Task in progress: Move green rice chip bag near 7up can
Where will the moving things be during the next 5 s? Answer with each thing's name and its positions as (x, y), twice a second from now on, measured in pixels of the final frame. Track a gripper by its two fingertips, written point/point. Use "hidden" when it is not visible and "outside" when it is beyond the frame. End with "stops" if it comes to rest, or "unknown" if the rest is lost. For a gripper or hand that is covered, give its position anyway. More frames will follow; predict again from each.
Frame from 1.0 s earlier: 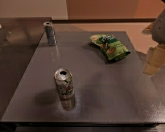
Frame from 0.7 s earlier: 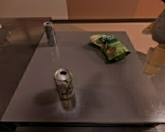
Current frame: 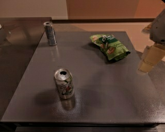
green rice chip bag: (111, 47) (111, 47) (111, 47) (111, 47) (111, 47) (111, 47) (111, 46) (110, 46) (109, 46) (106, 47) (101, 51)
robot gripper: (141, 74)/(139, 67) (129, 67)/(128, 61) (117, 61)/(118, 55) (112, 58)/(113, 51) (107, 55)/(108, 47) (106, 55)/(106, 48) (107, 55)/(109, 49) (108, 55)/(110, 50) (108, 54)/(109, 50) (108, 54)/(109, 50) (105, 59)/(106, 54)

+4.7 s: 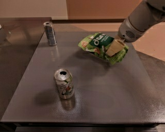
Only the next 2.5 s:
green rice chip bag: (104, 48) (100, 52) (94, 58) (89, 62) (87, 64) (85, 64)
robot gripper: (107, 55)/(108, 51) (105, 60)/(106, 56) (101, 66)/(102, 61) (96, 70)/(98, 65) (93, 72)/(95, 67) (92, 72)/(94, 67)

